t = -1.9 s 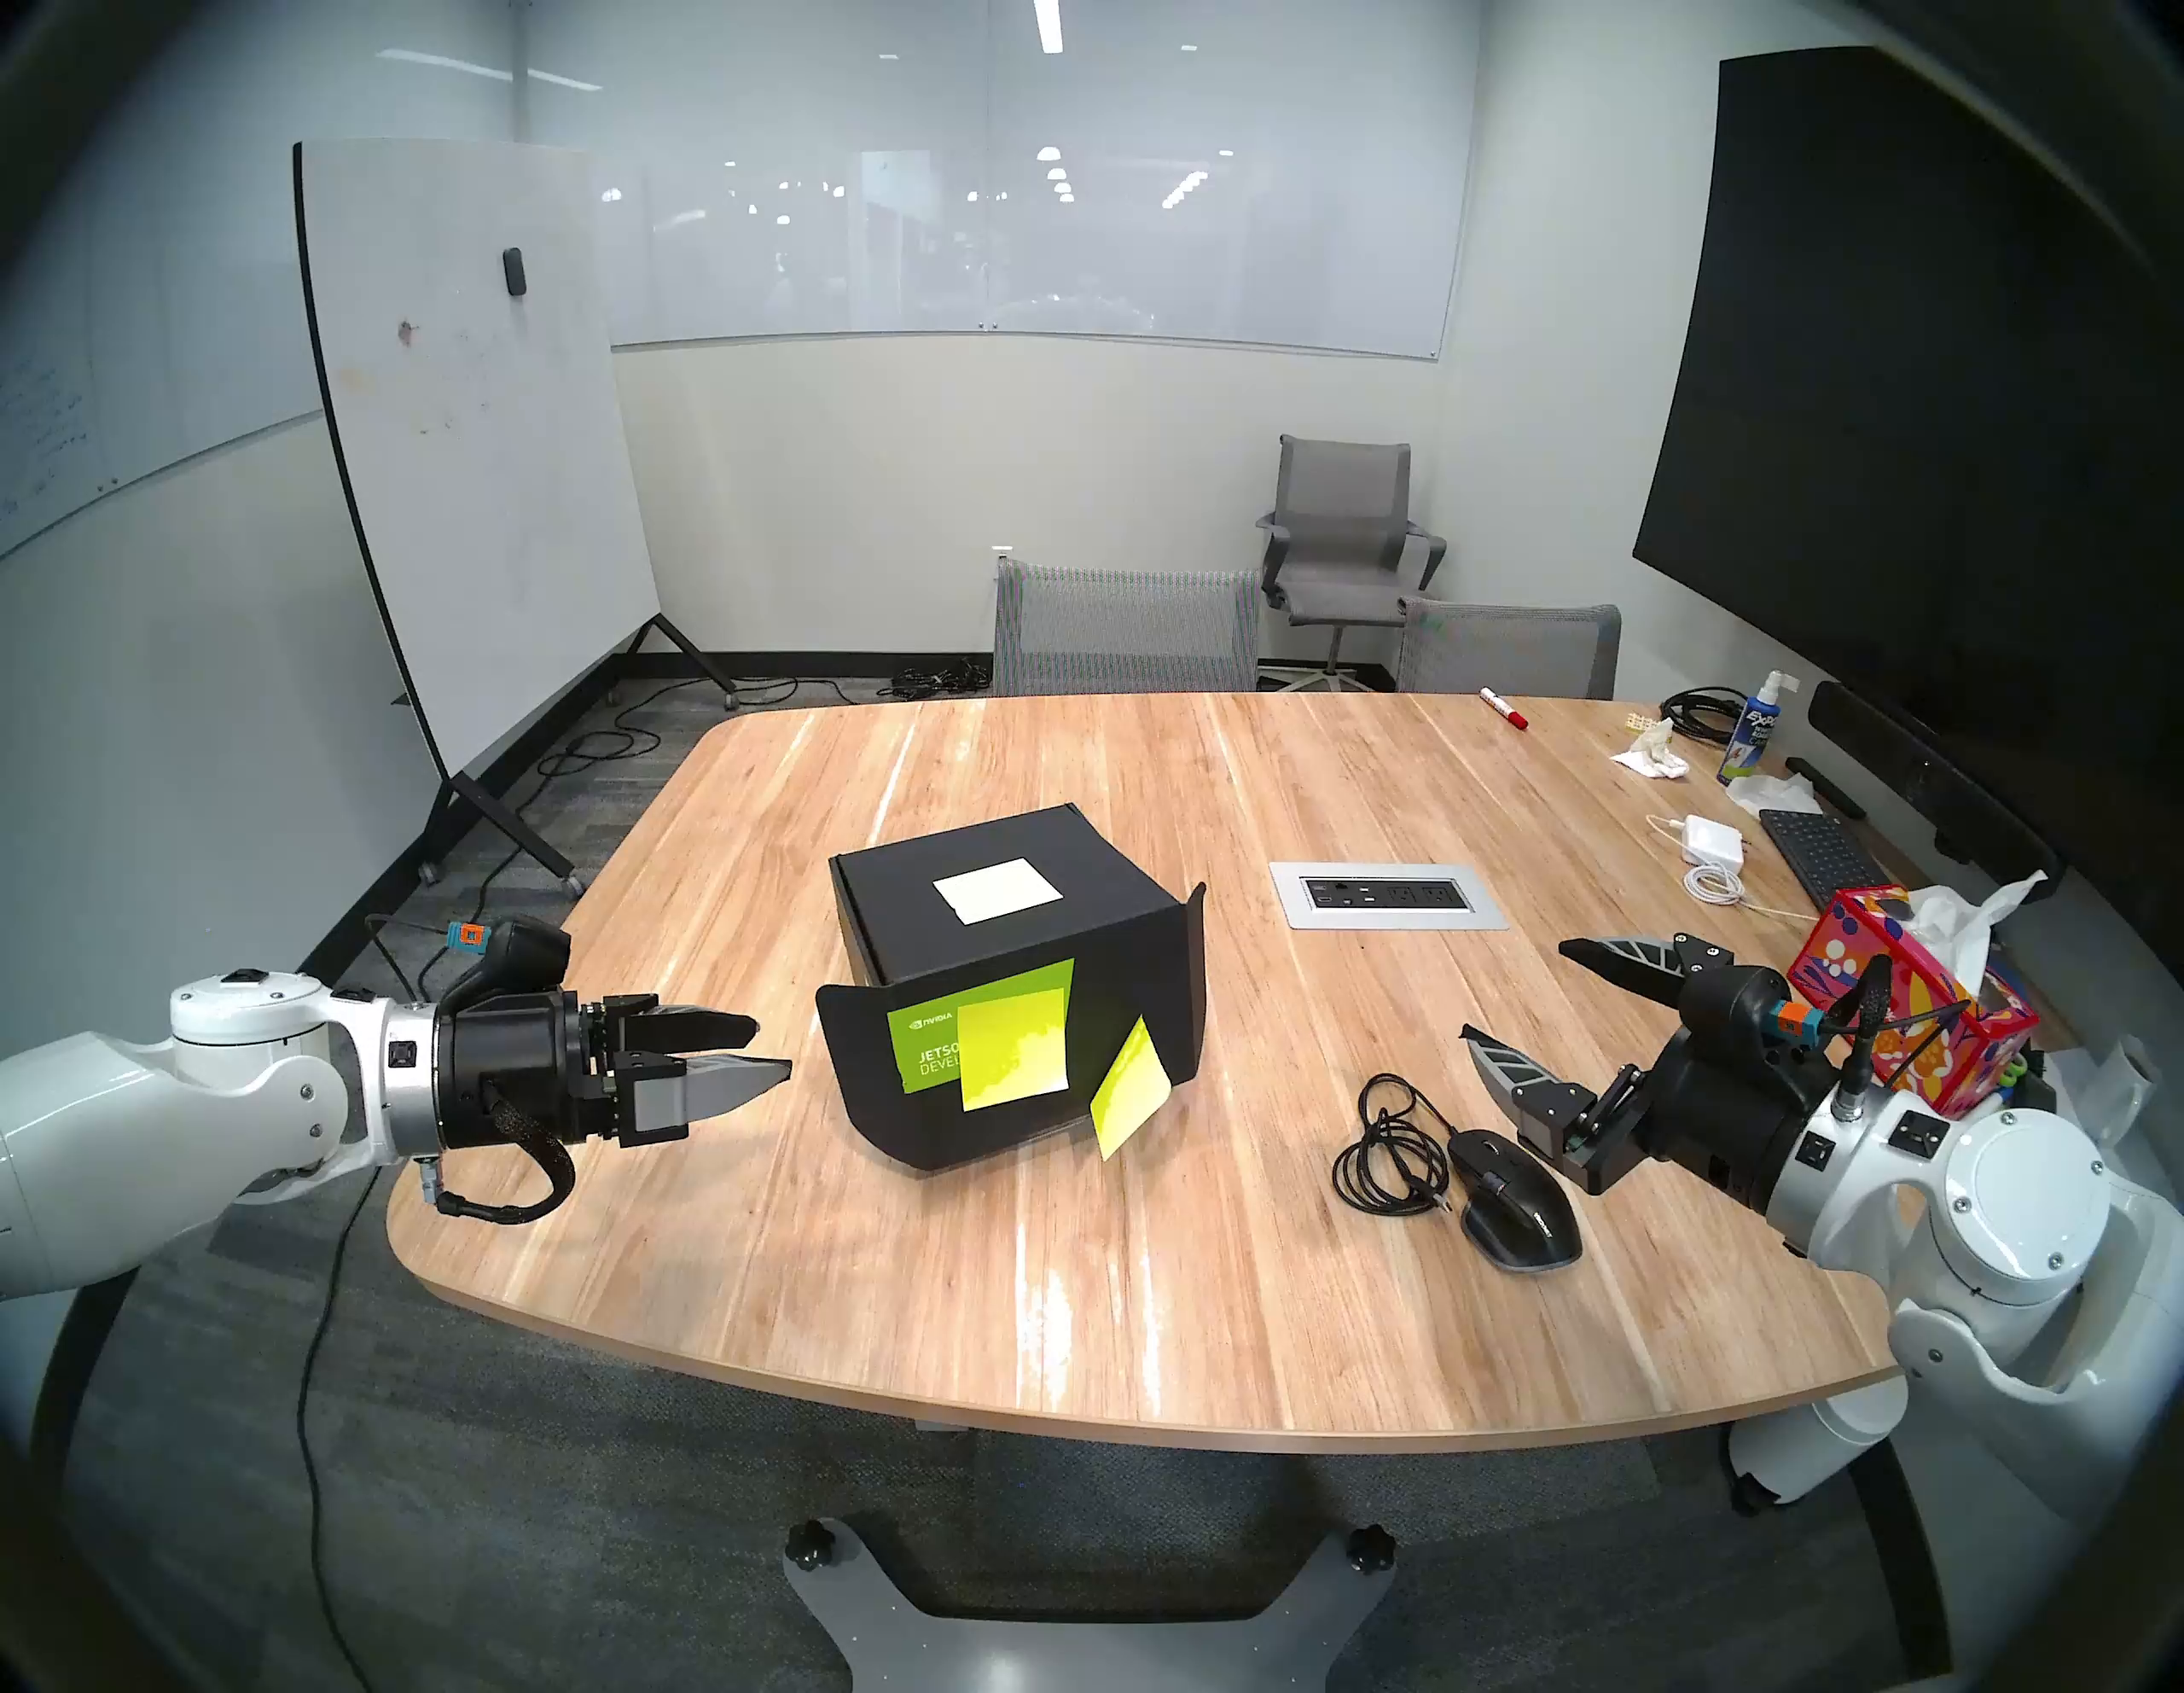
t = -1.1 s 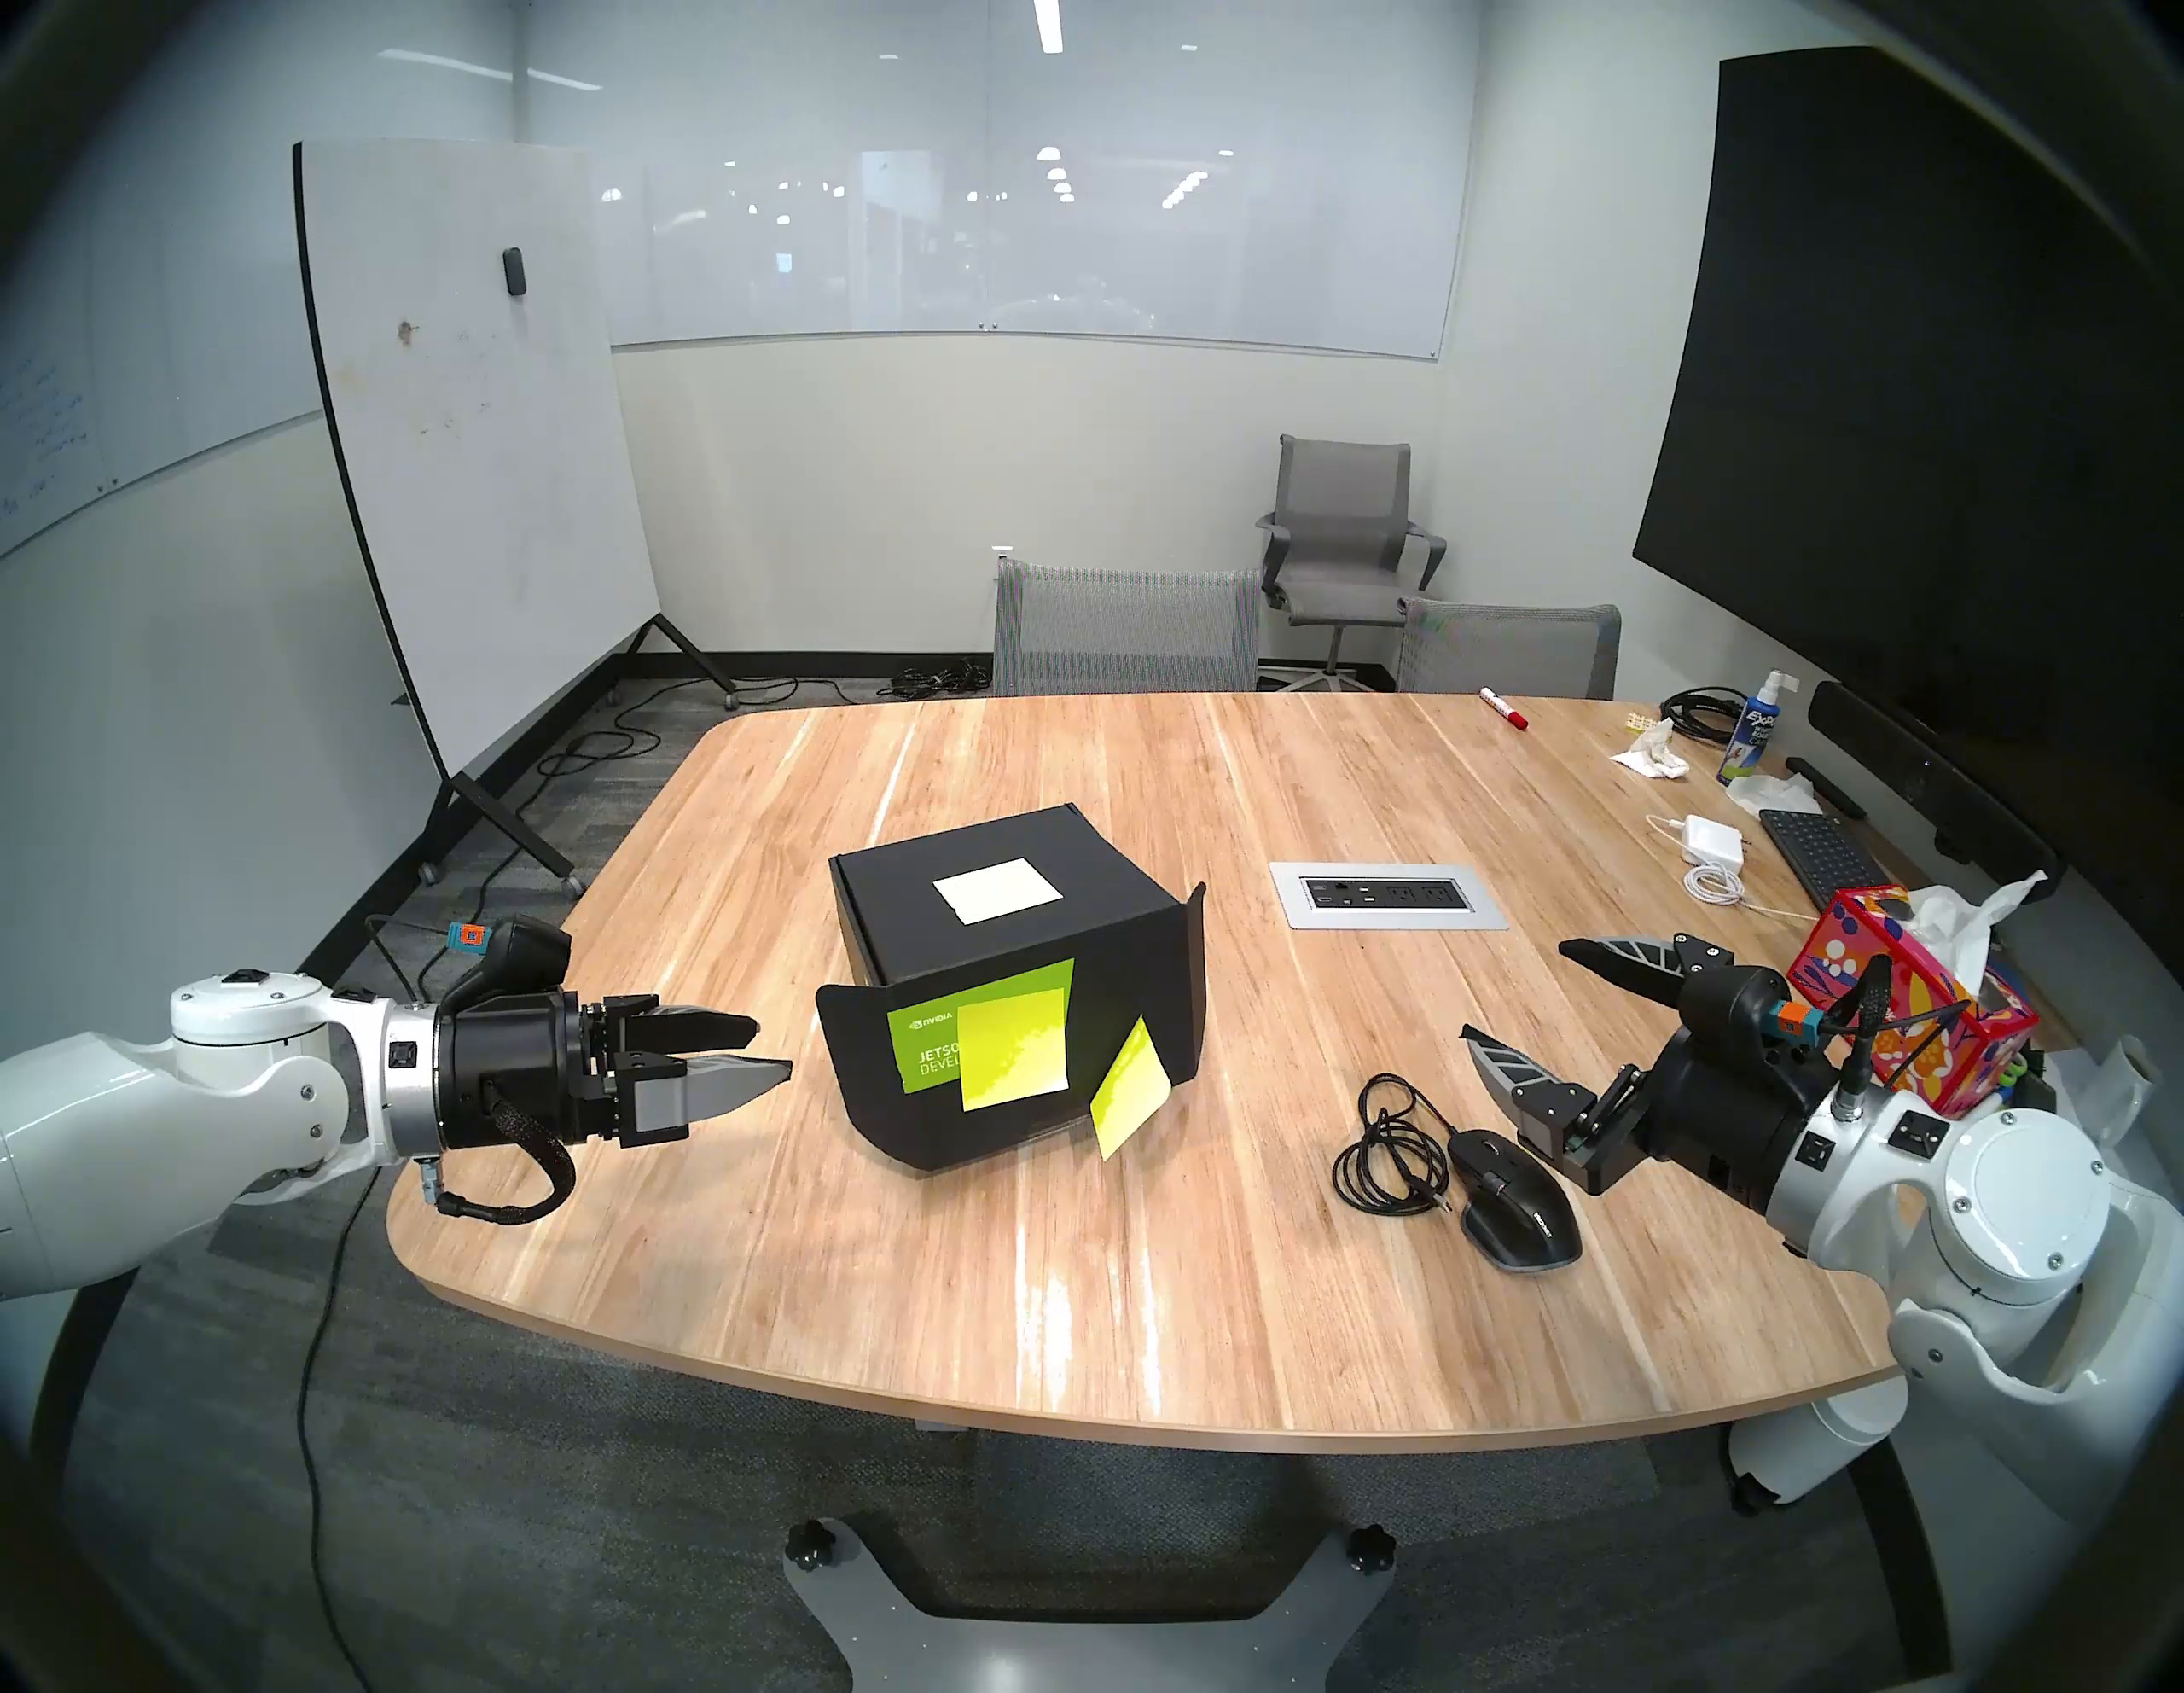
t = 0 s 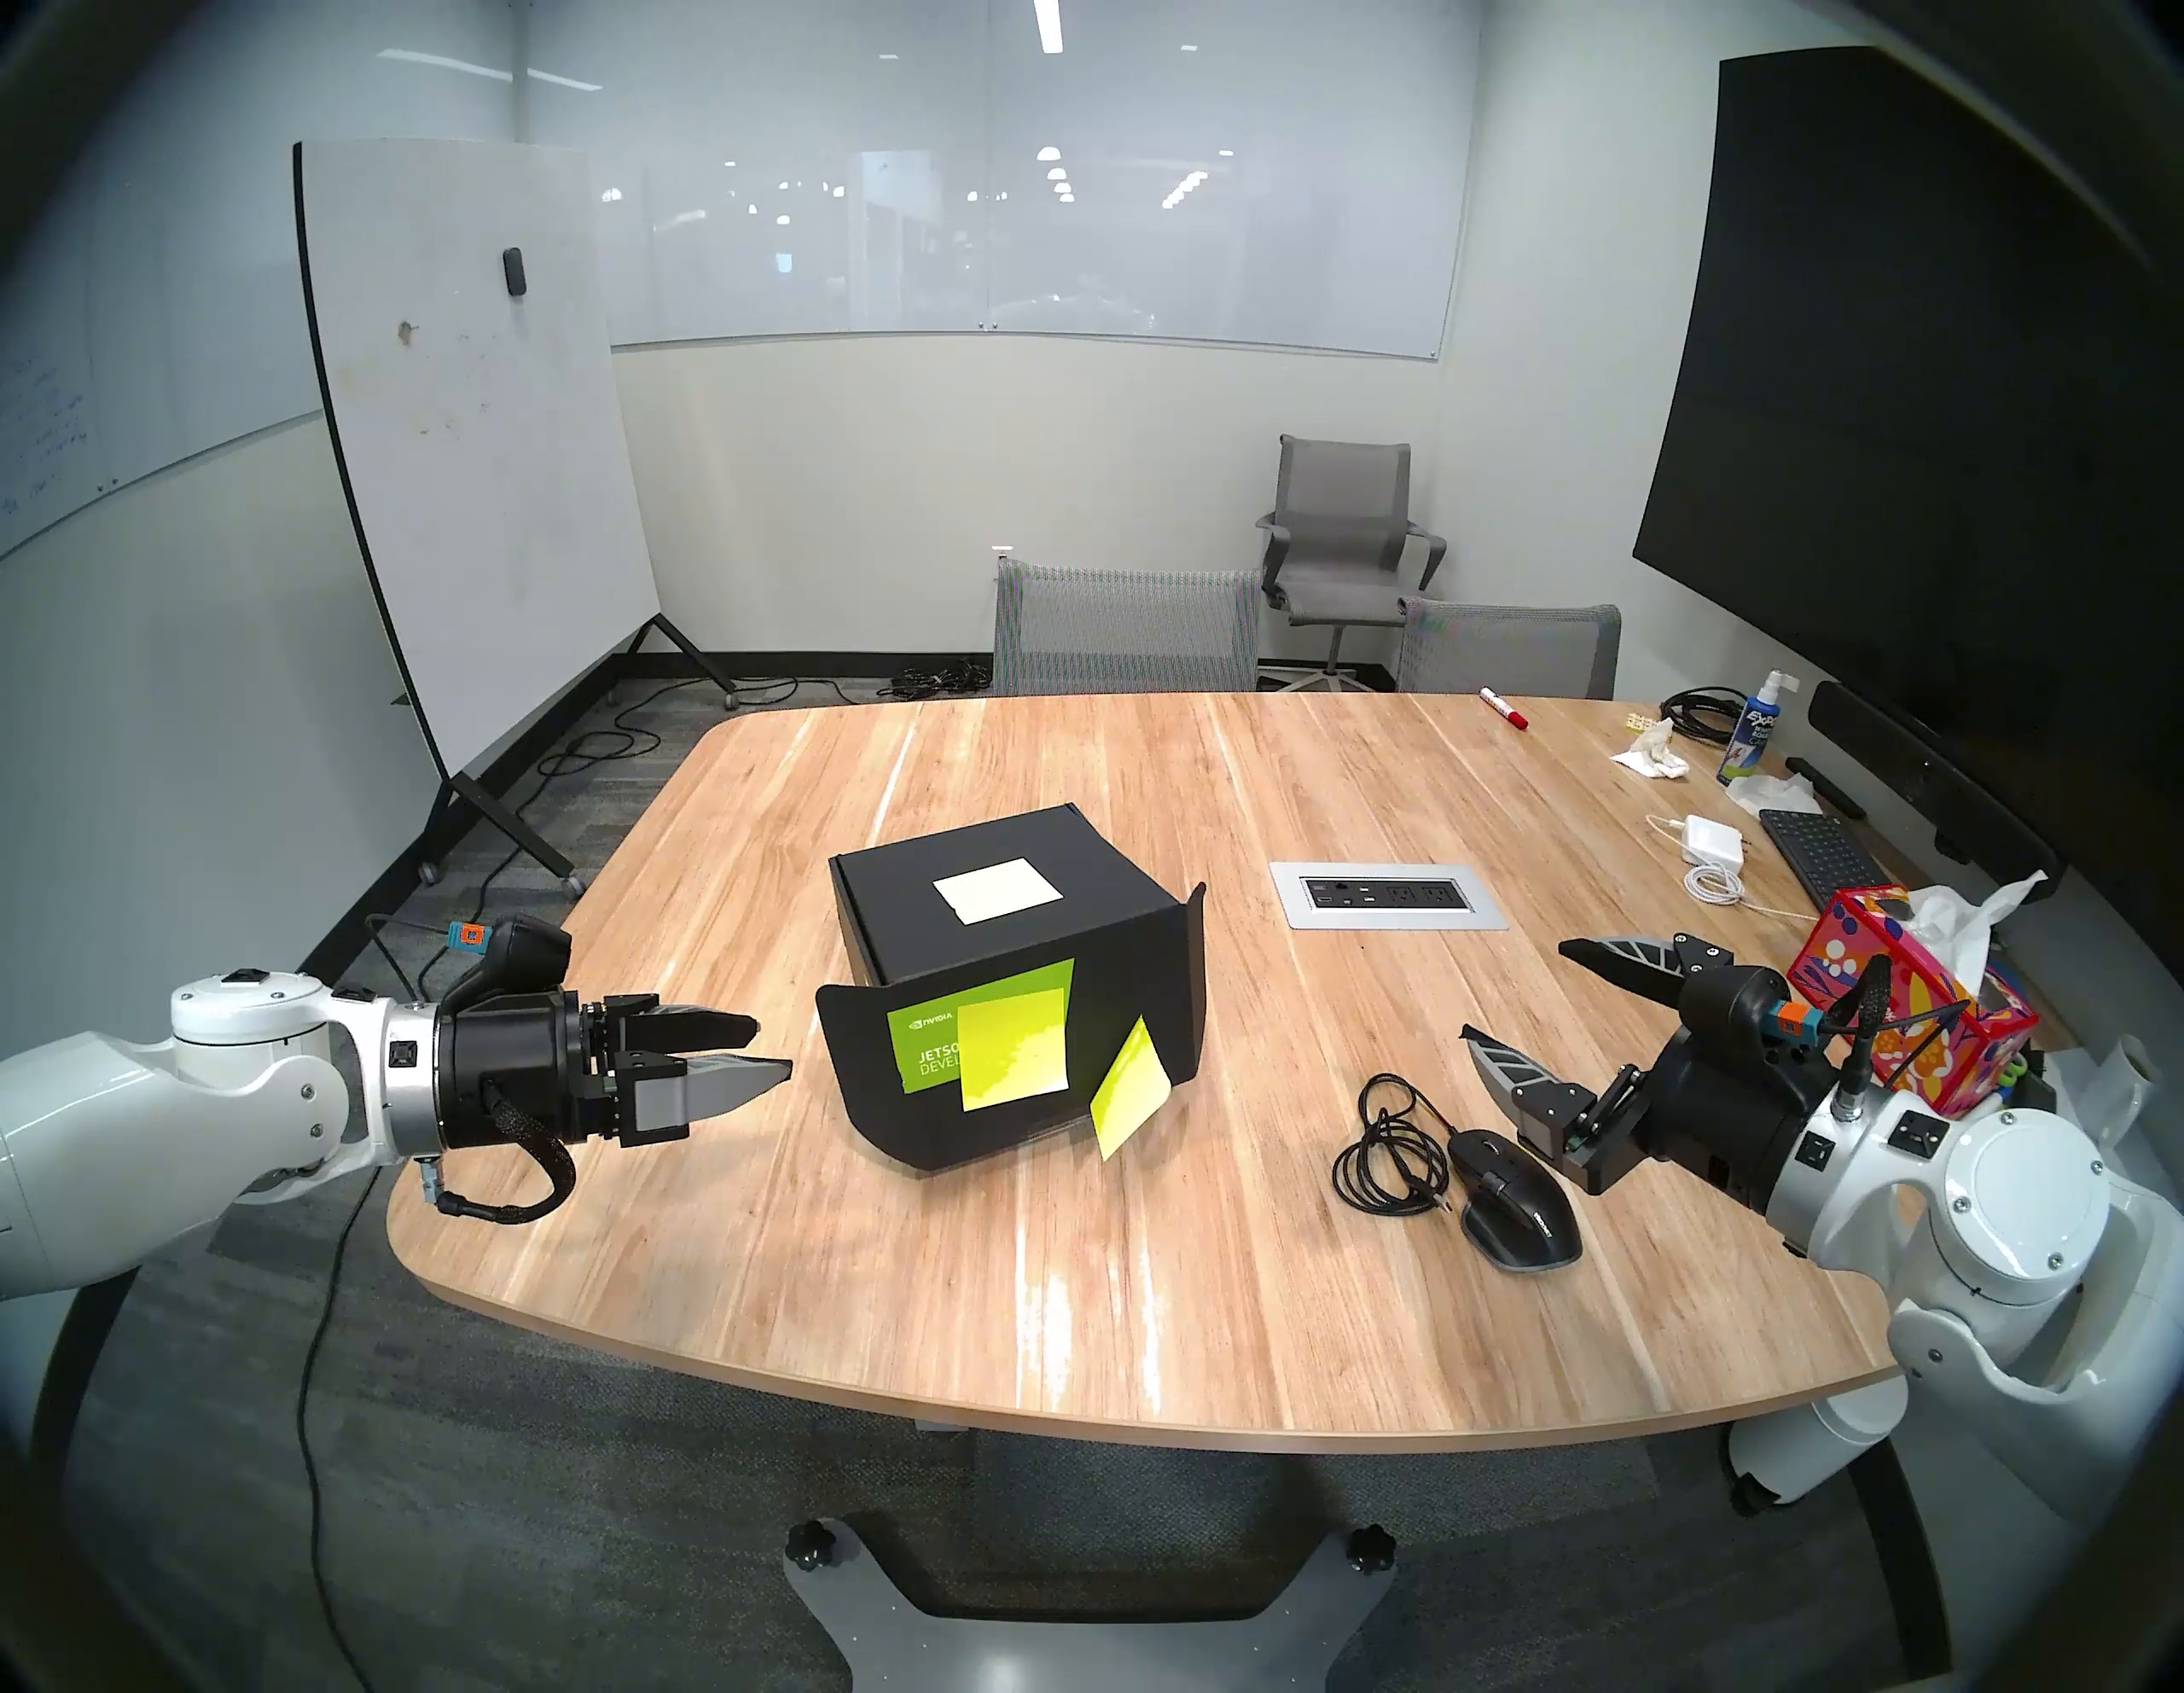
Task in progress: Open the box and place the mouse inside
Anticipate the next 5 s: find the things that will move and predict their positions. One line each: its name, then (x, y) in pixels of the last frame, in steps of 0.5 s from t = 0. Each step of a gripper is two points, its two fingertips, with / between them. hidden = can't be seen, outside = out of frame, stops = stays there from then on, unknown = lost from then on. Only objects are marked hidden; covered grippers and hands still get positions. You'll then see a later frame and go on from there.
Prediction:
robot's left gripper: (761, 1023)/(792, 1060) (761, 1023)/(792, 1061) (762, 1023)/(792, 1061) (756, 1022)/(794, 1054) (726, 1030)/(759, 1062) (744, 1043)/(773, 1079) (785, 1025)/(815, 1059) (795, 1013)/(826, 1043) (827, 1017)/(861, 1049) (849, 1027)/(883, 1060) (865, 1060)/(866, 1062)

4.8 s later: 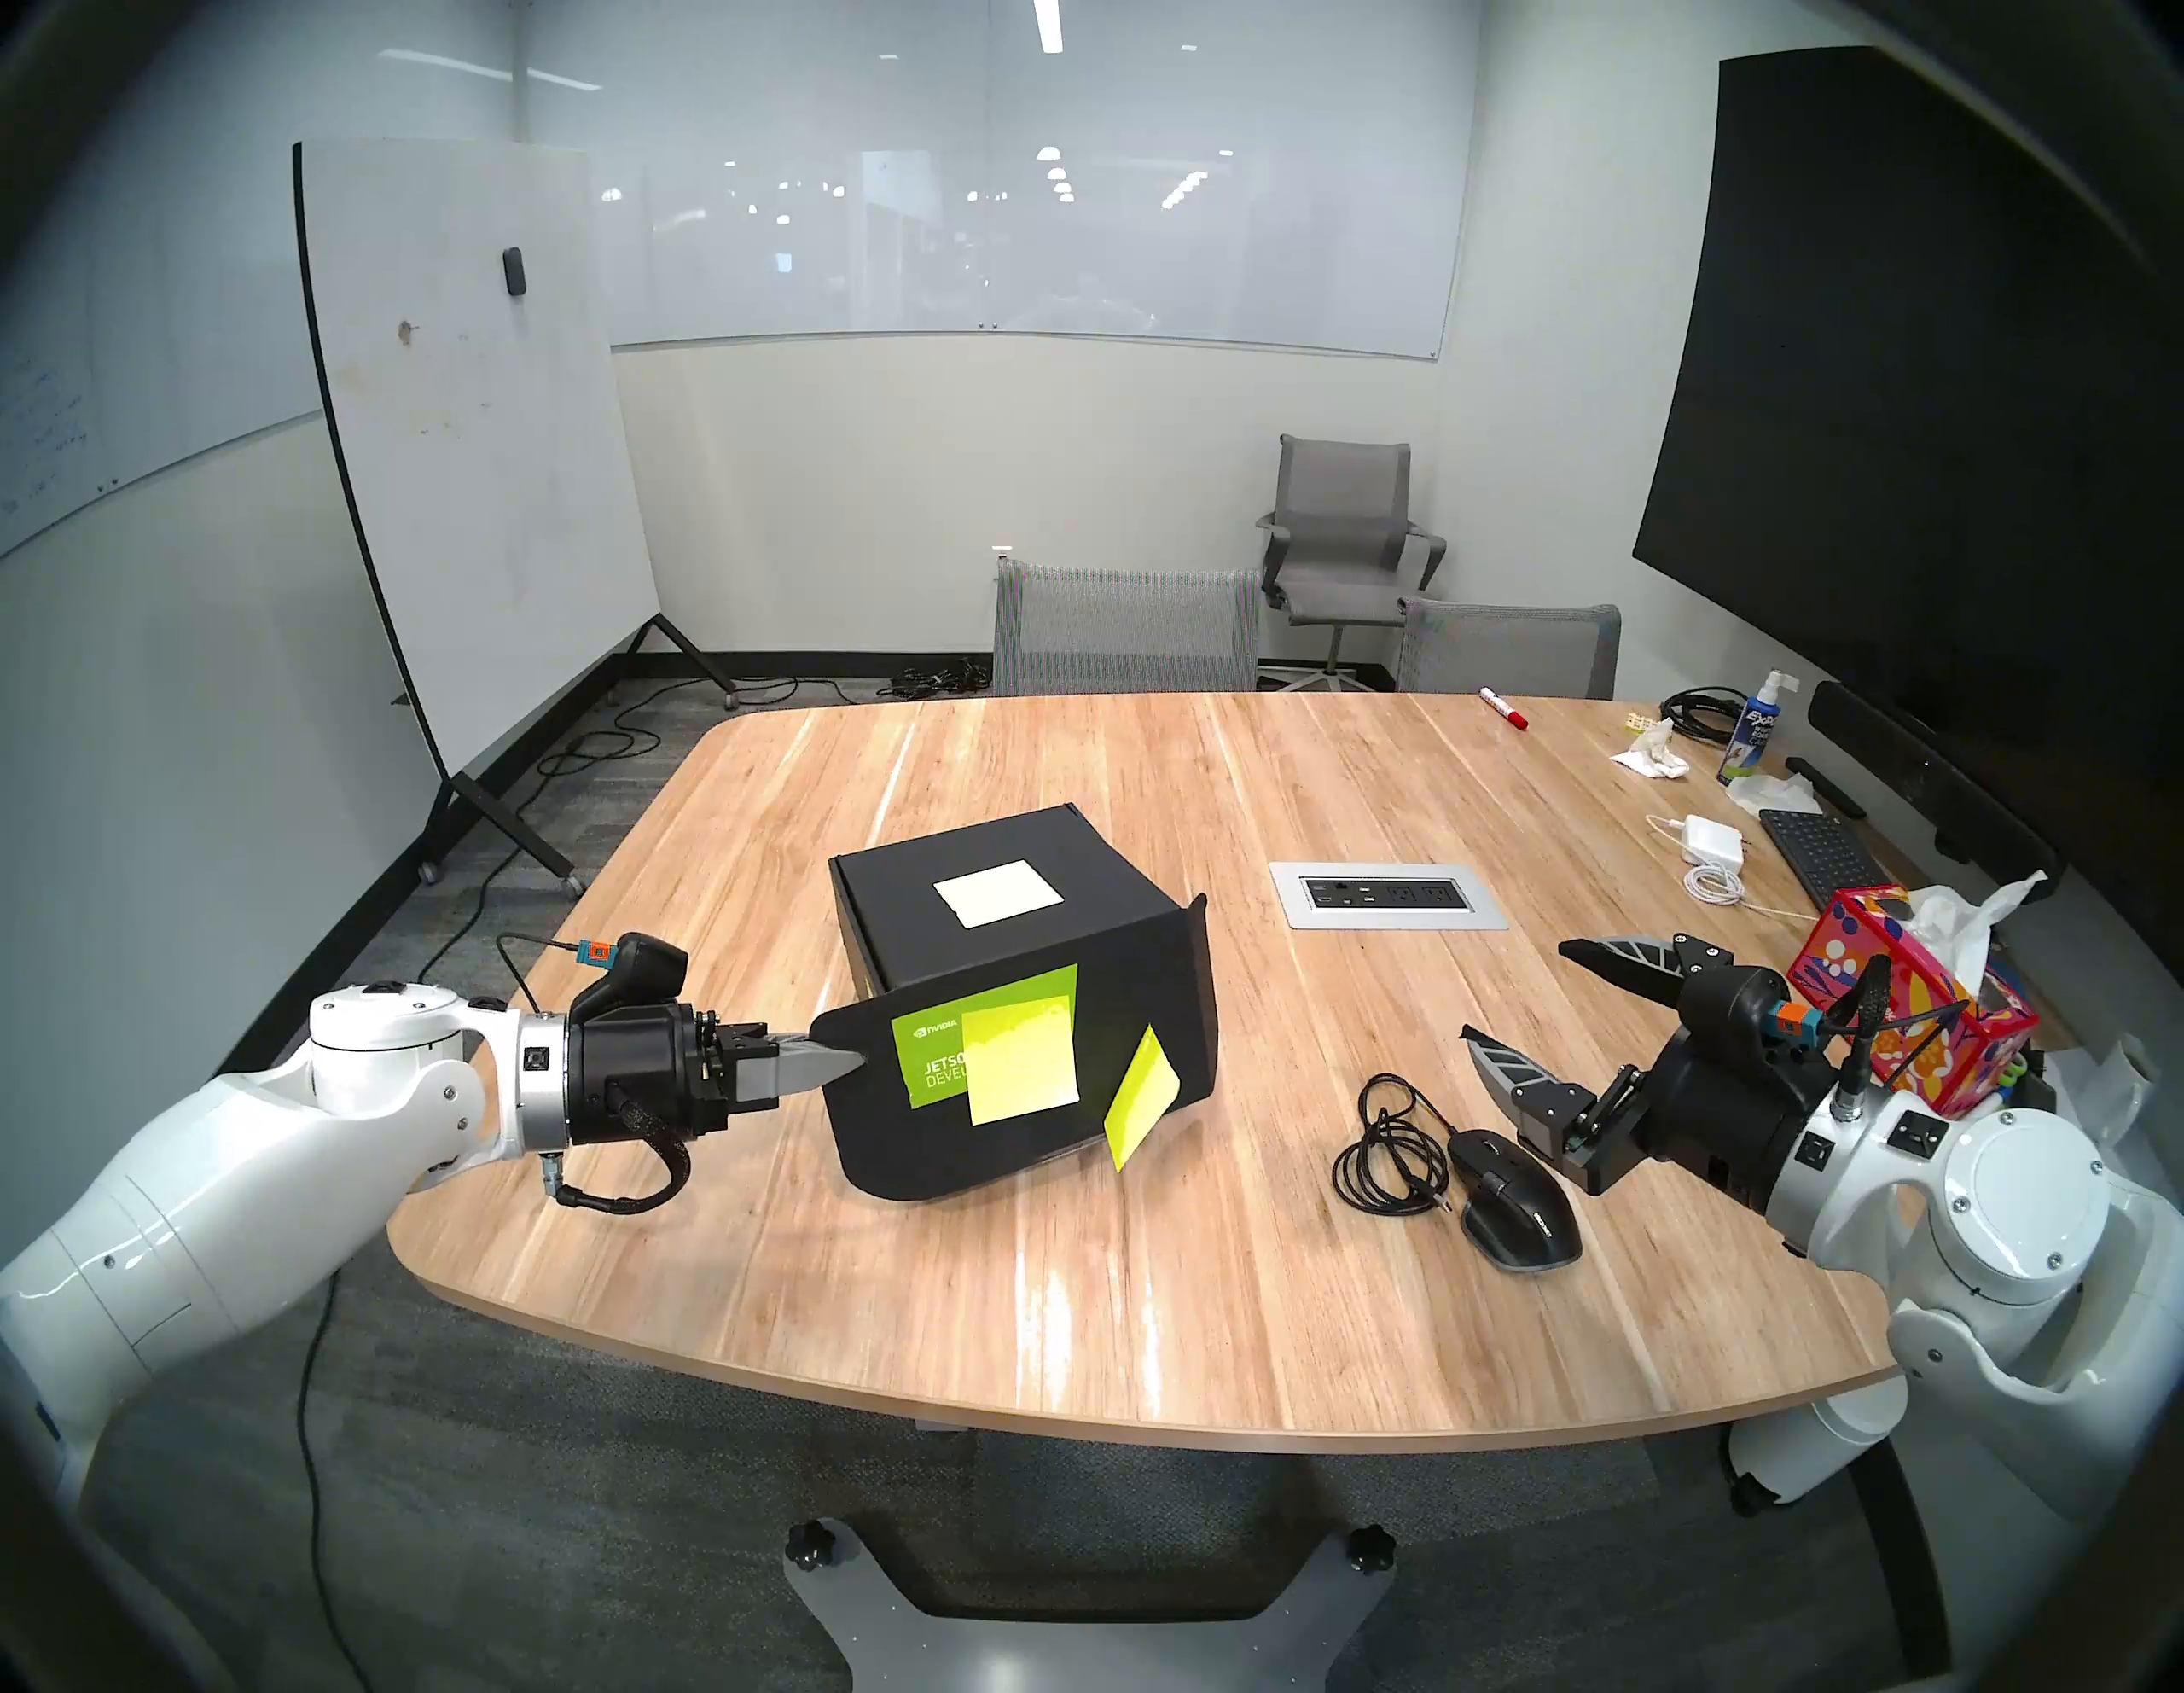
black cardboard box with hinged lid: (1017, 997) (1010, 1024) (1007, 1024) (1006, 1004) (998, 973) (974, 944) (965, 934) stops
robot's left gripper: (863, 1049)/(867, 1053) (871, 1084)/(872, 1086) (866, 1081)/(867, 1083) (864, 998)/(864, 999) (840, 909)/(841, 910) (771, 816)/(771, 815) (723, 776)/(723, 775) (717, 783)/(719, 777) (708, 788)/(717, 757) (675, 796)/(659, 763) (673, 891)/(646, 874)

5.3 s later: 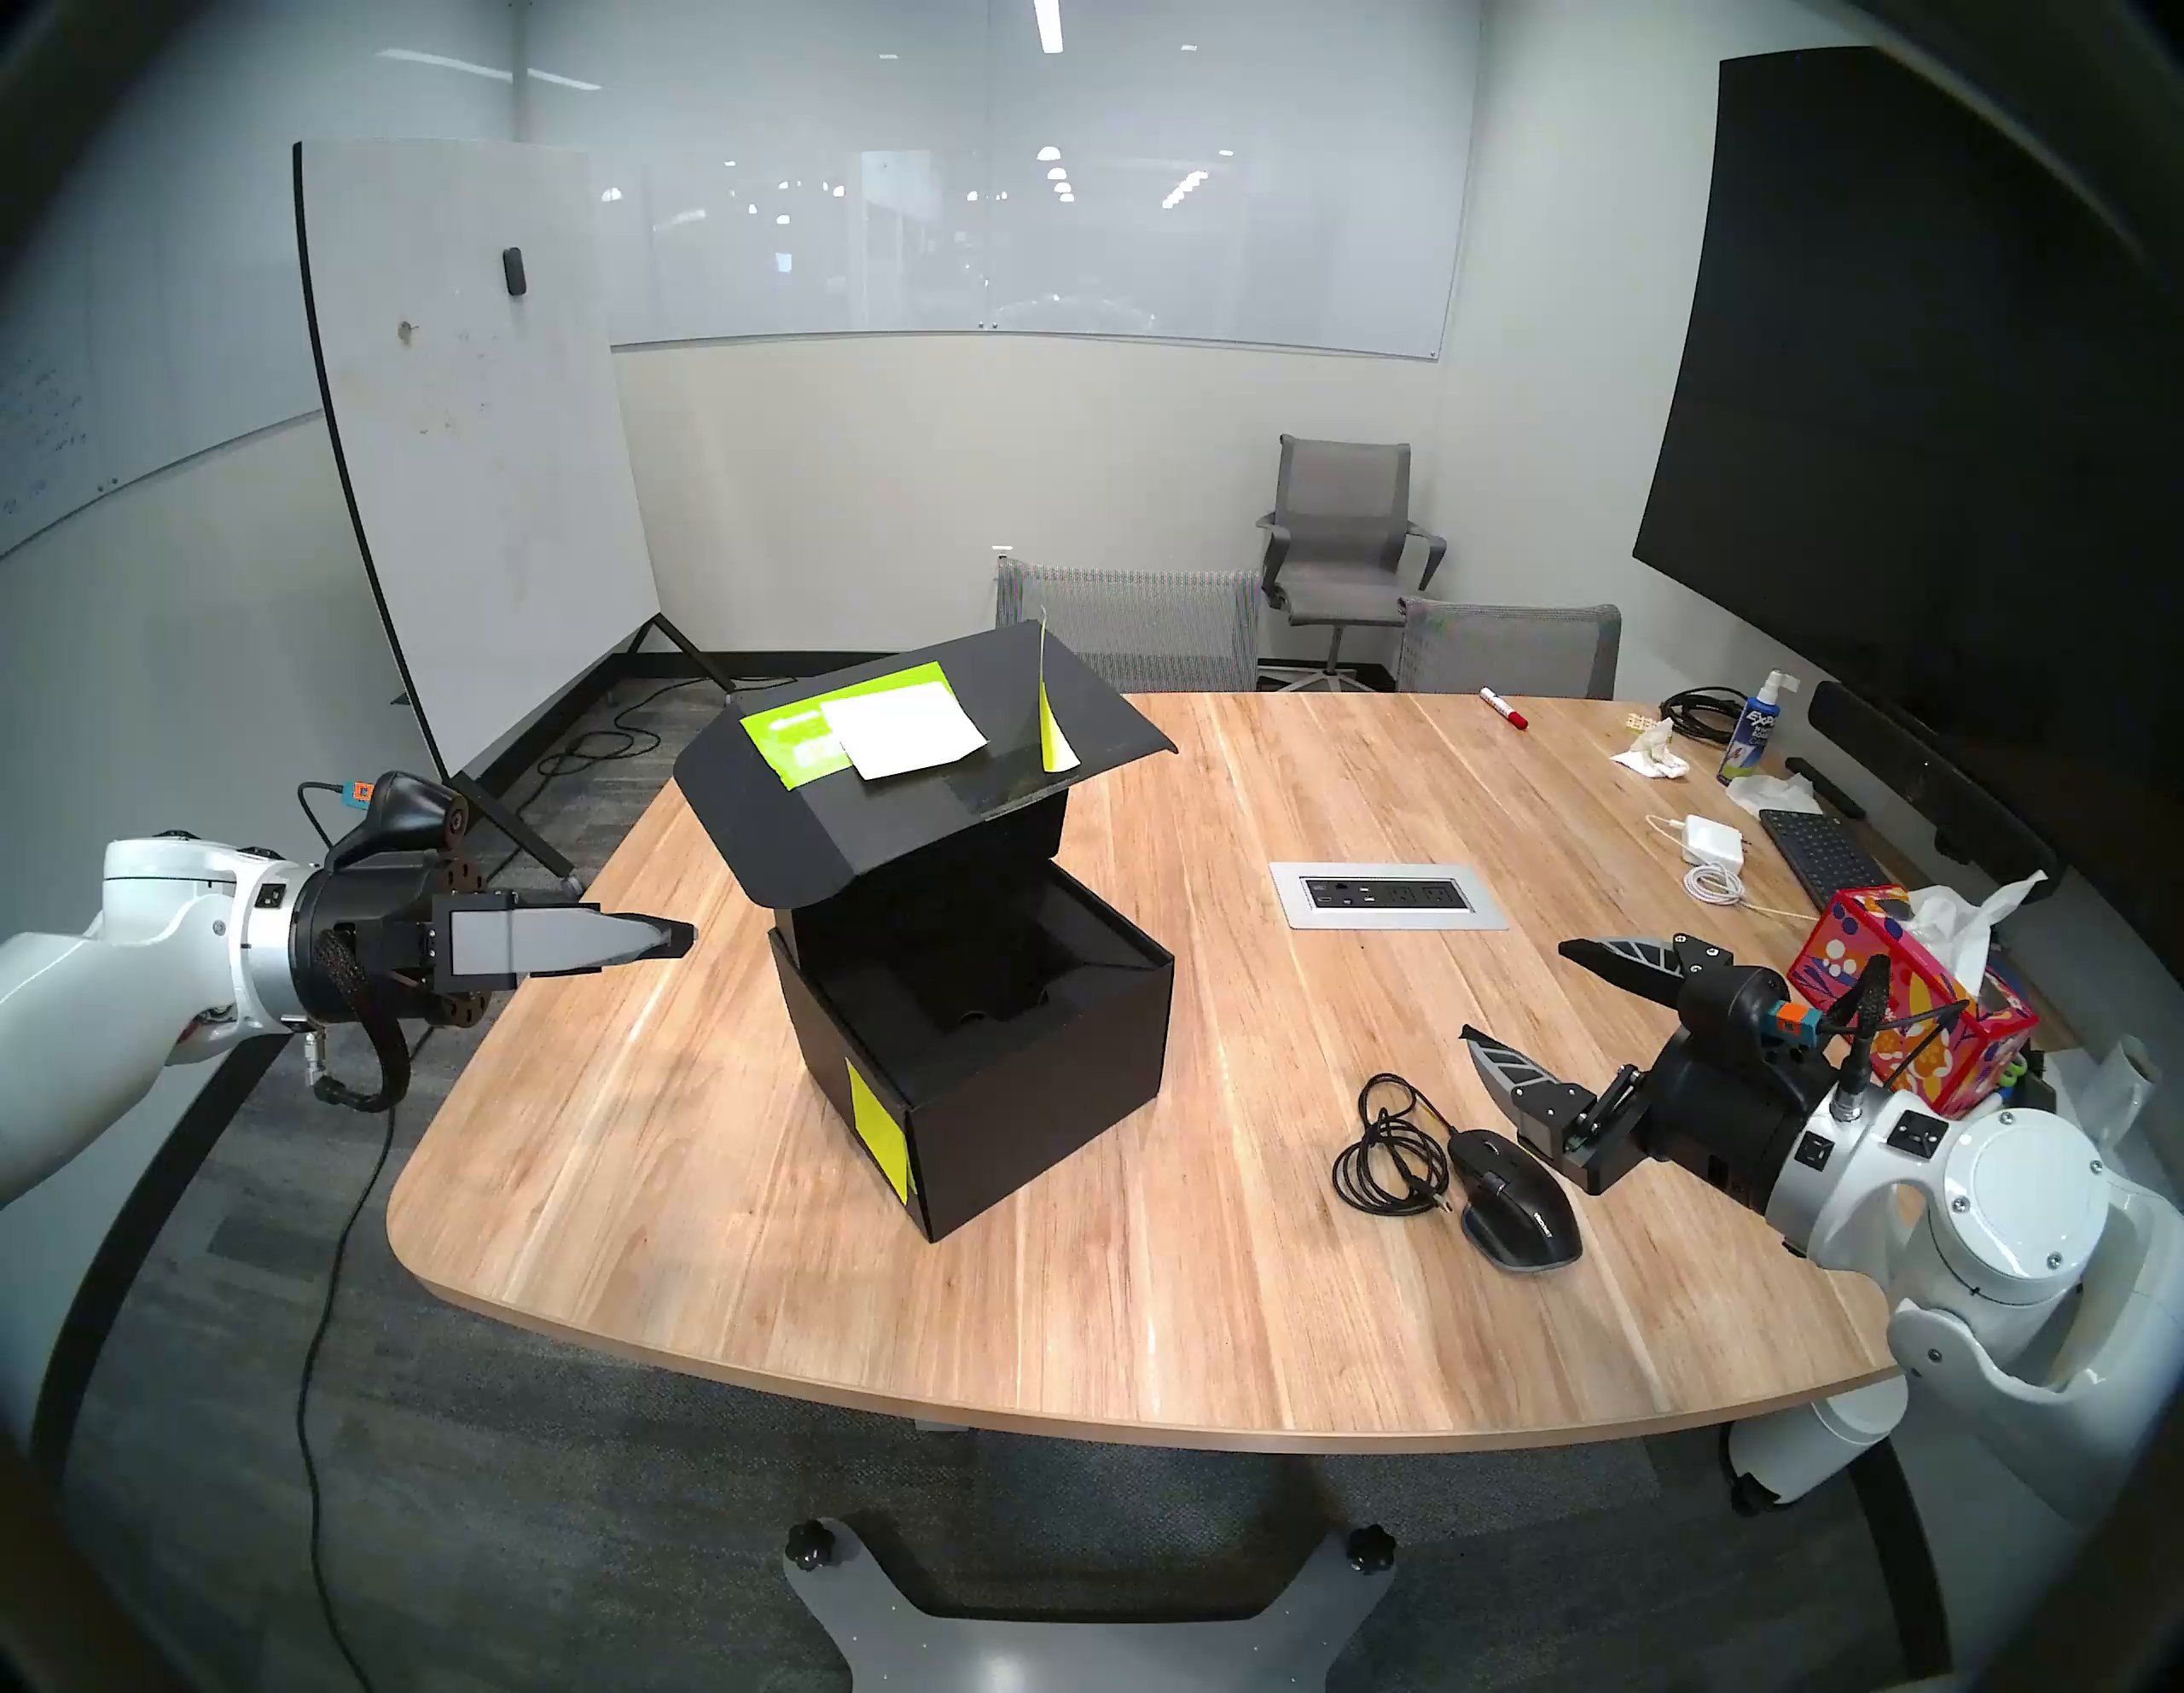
robot's left gripper: (698, 929)/(670, 929) (764, 949)/(748, 976) (777, 947)/(804, 981) (779, 988)/(822, 1022) (807, 1021)/(844, 1046) (825, 1015)/(841, 1026) (847, 1008)/(862, 1013) (839, 979)/(855, 979) (841, 938)/(857, 936) (847, 896)/(862, 893) (842, 861)/(857, 857)

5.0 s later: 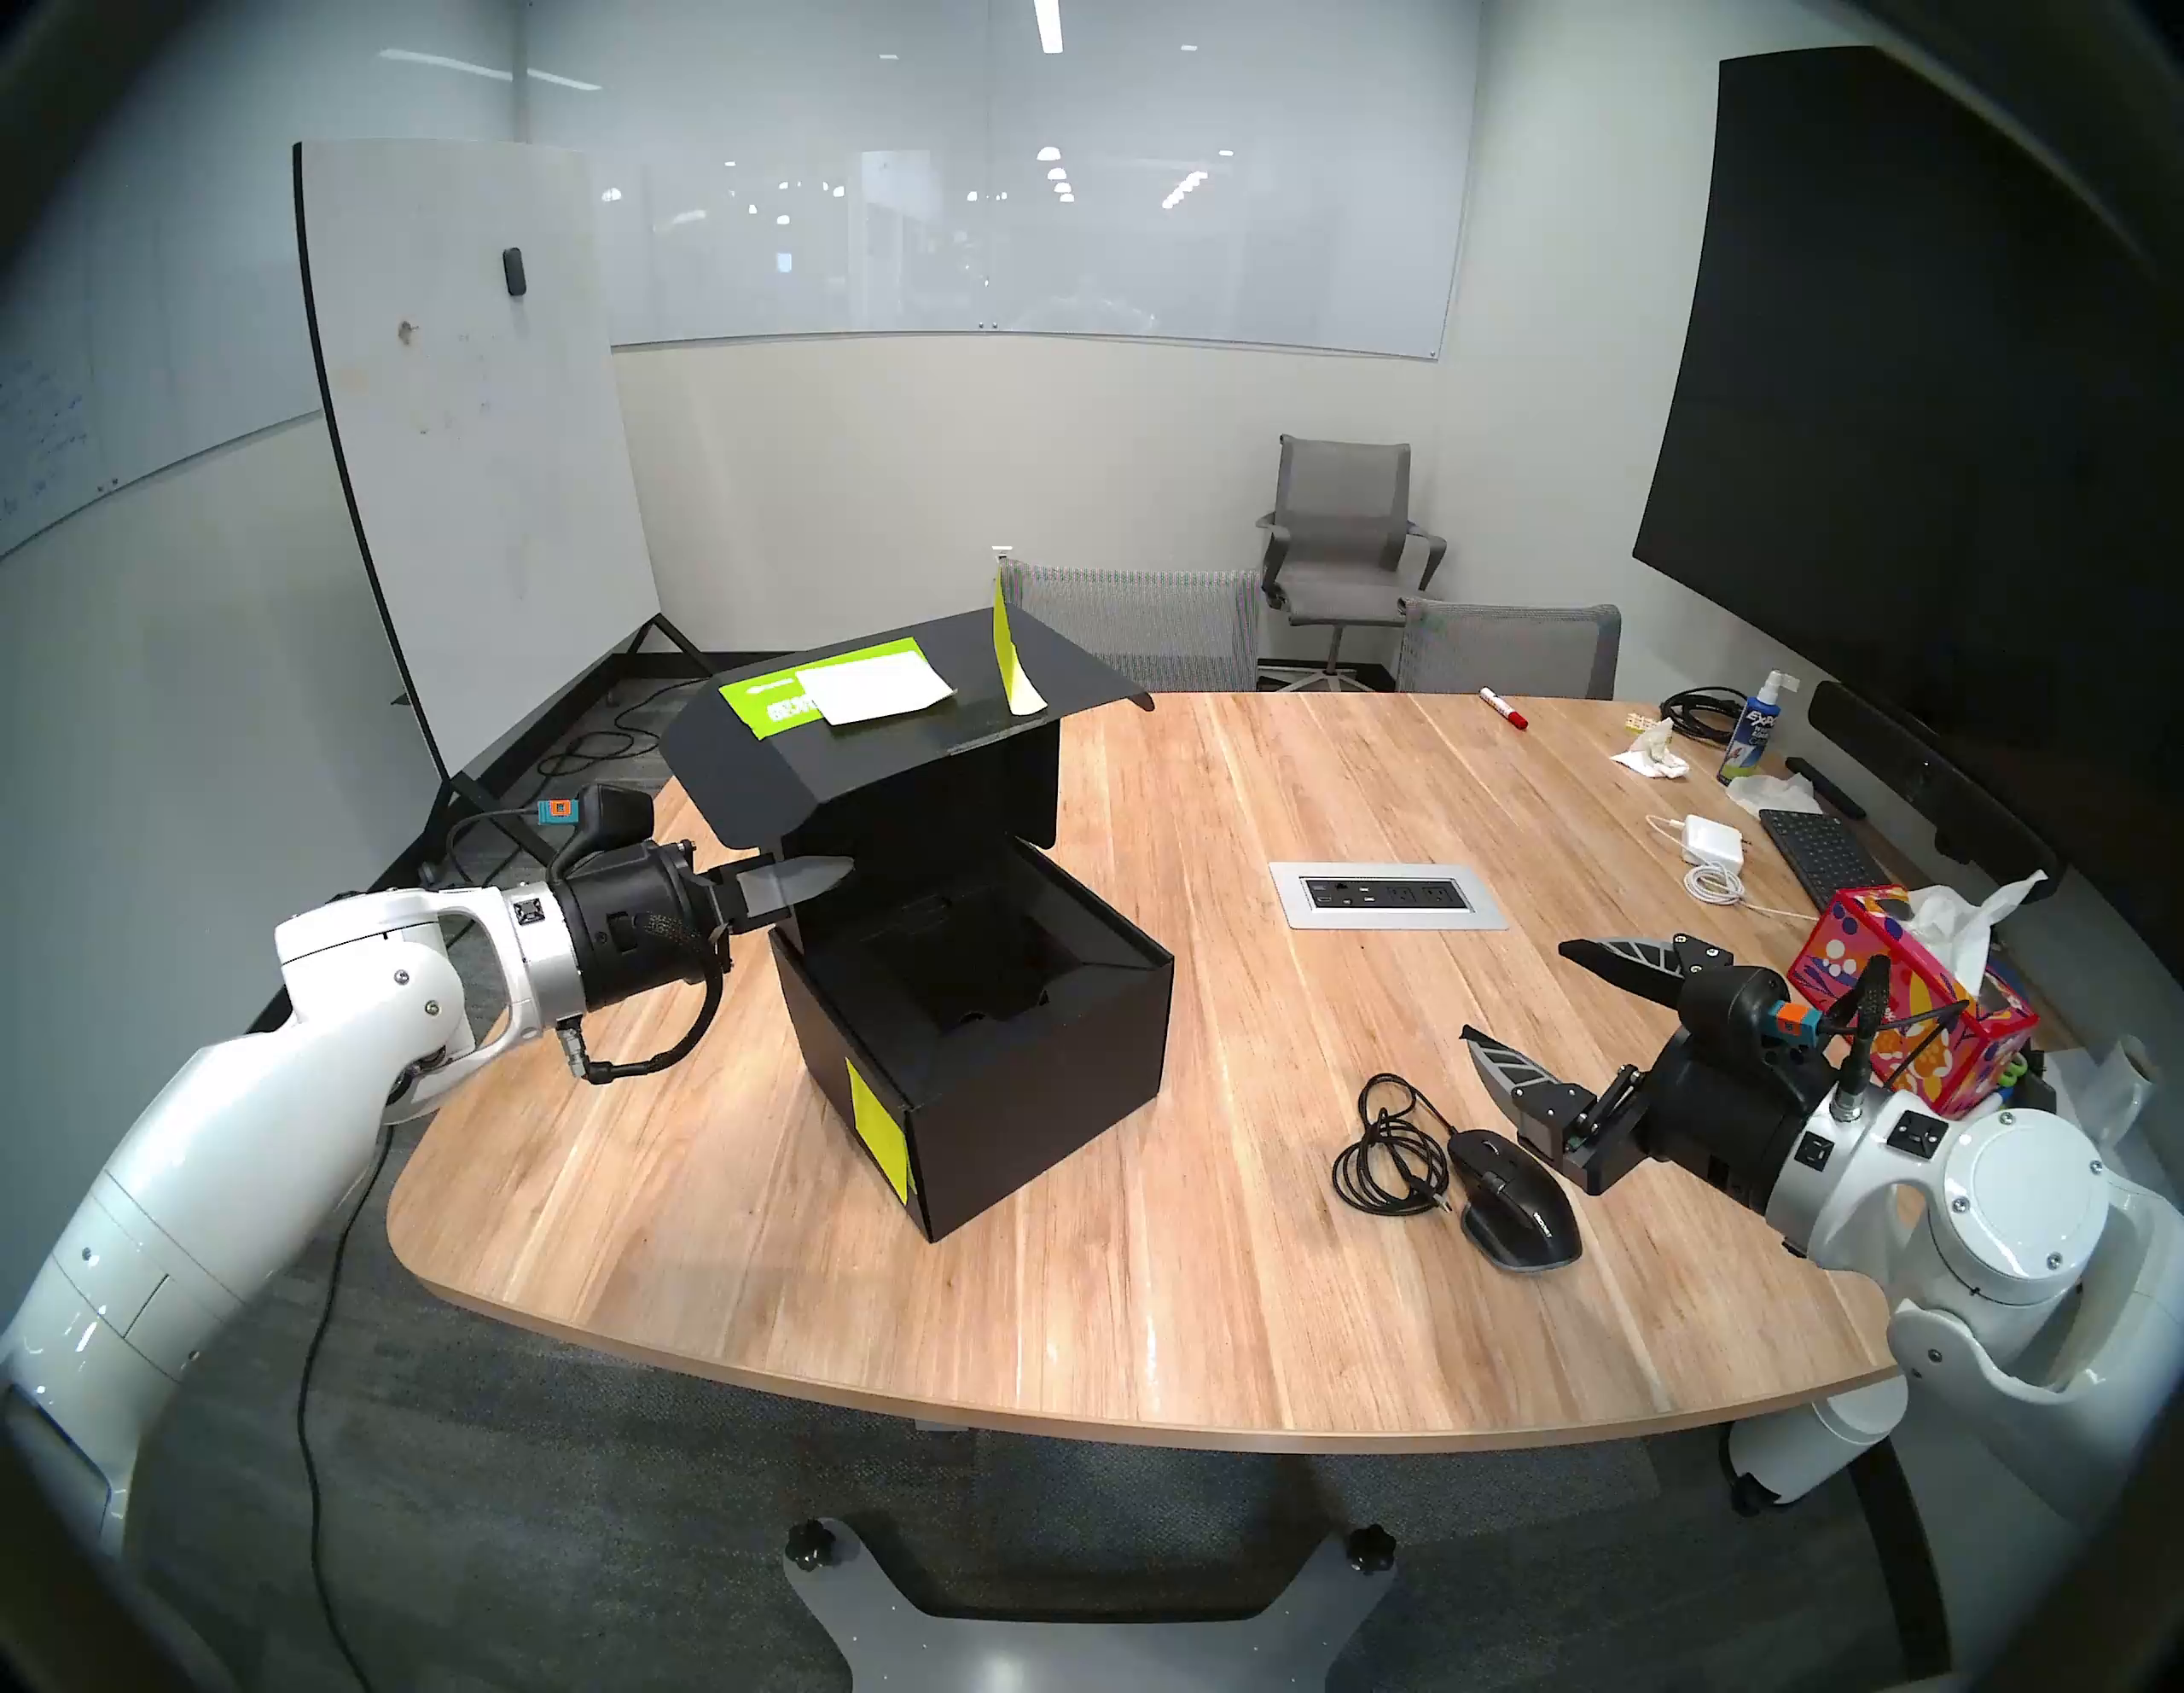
black cardboard box with hinged lid: (942, 915) (945, 947) (948, 980) stops
robot's left gripper: (842, 861)/(857, 857) (811, 841)/(825, 835) (791, 831)/(803, 824) (777, 875)/(787, 874) (732, 929)/(743, 943) (654, 973)/(672, 1036) (641, 1017)/(655, 1088) (655, 1022)/(675, 1087) stops

